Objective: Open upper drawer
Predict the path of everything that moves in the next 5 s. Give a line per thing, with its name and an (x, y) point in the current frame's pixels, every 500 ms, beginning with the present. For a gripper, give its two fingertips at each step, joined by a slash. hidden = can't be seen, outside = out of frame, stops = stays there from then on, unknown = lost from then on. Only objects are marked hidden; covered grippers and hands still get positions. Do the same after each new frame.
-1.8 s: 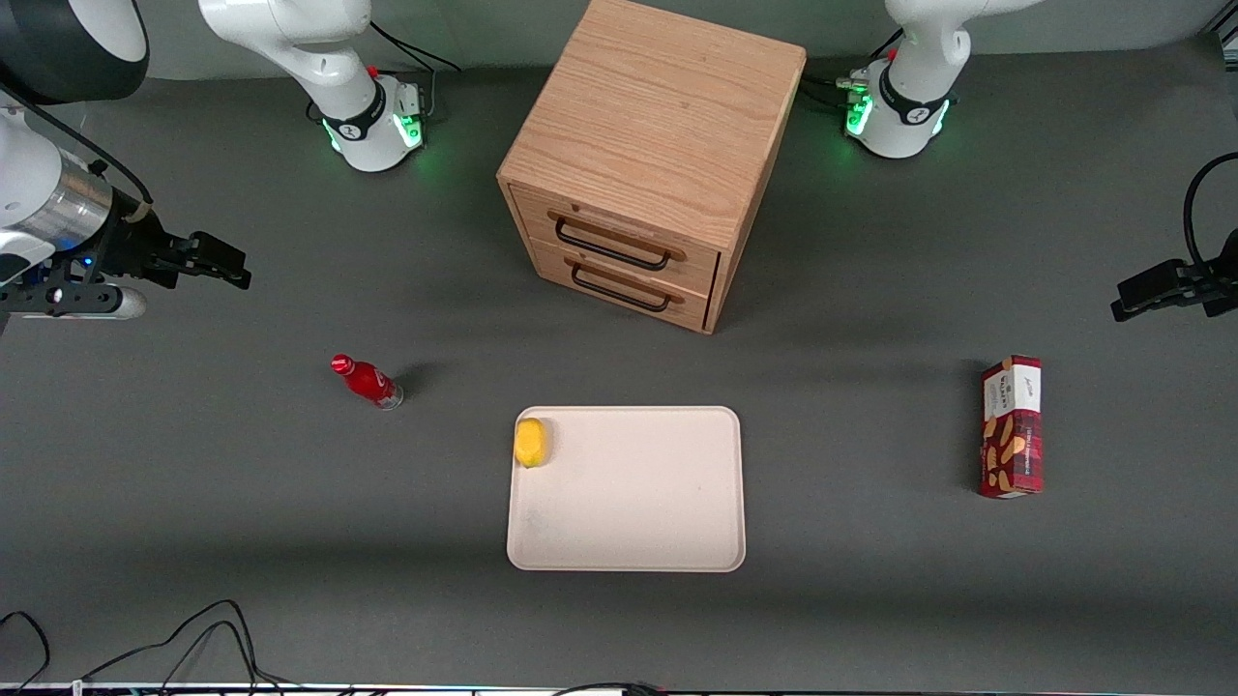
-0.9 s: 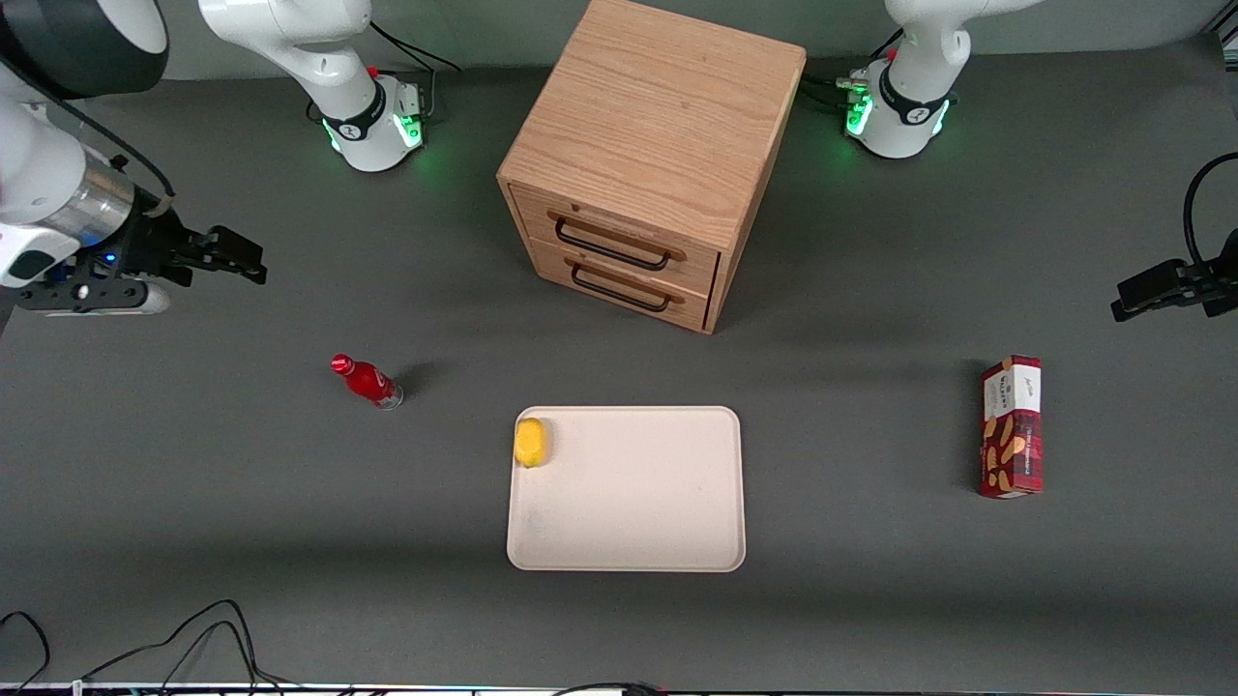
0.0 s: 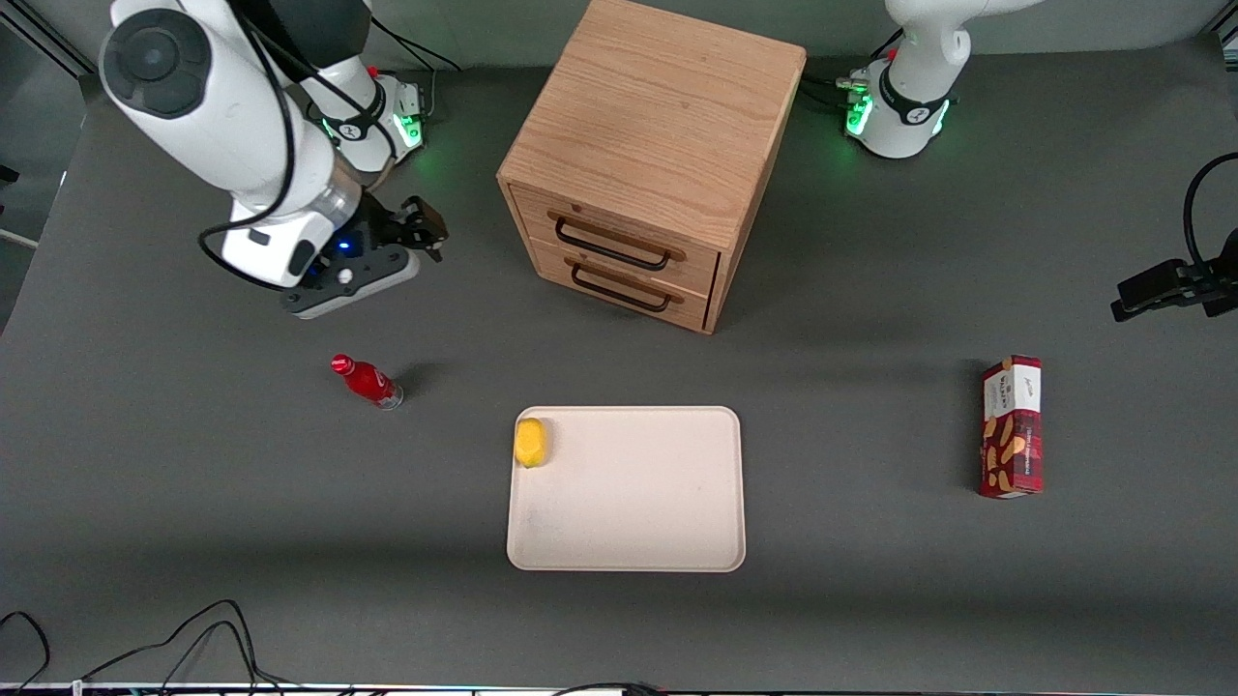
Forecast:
gripper: (366, 285)/(434, 257) (427, 305)/(486, 267) (500, 298)/(541, 245) (559, 286)/(588, 230) (579, 289)/(605, 232) (586, 291)/(611, 235) (589, 294)/(613, 238) (589, 297)/(614, 241) (586, 306)/(609, 251) stops

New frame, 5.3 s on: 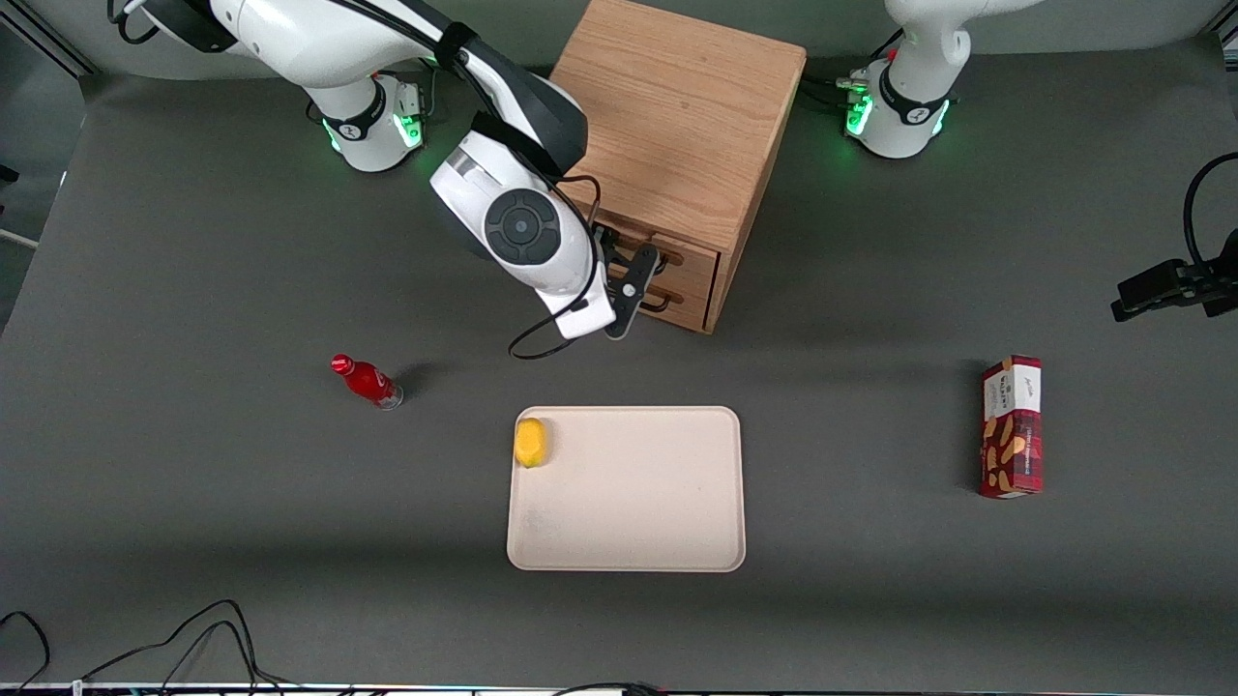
wooden upper drawer with black handle: (642, 168) (634, 186) (627, 205) (619, 222) (617, 227) (615, 232) (611, 241) (607, 249) (600, 266) (595, 278) (591, 287)
gripper: (585, 313)/(609, 259) (563, 340)/(590, 286) (554, 356)/(584, 302) (550, 366)/(580, 313) (549, 374)/(580, 320) (549, 383)/(578, 329) (544, 397)/(570, 341) (543, 406)/(568, 349) (532, 424)/(560, 367) (521, 439)/(551, 383) (517, 444)/(547, 388)

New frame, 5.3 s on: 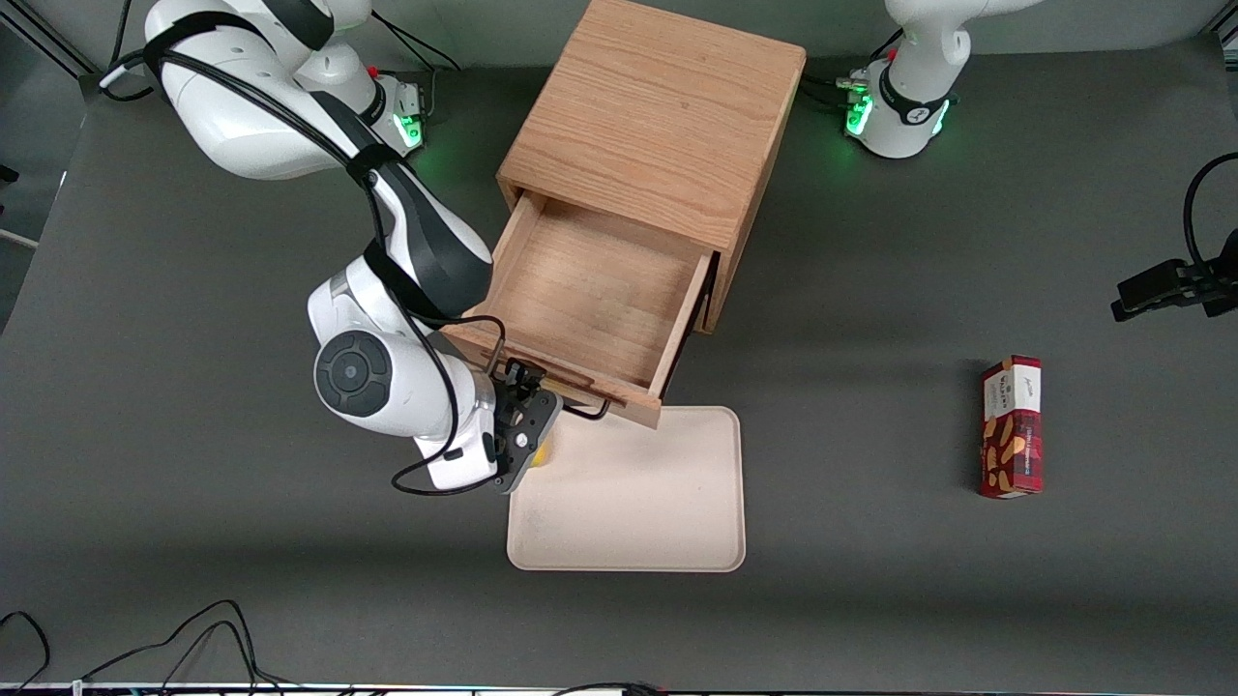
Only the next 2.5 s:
gripper: (509, 451)/(541, 396) (495, 465)/(529, 409) (484, 474)/(520, 419) (475, 455)/(516, 397) (378, 400)/(430, 341) (224, 335)/(292, 306)

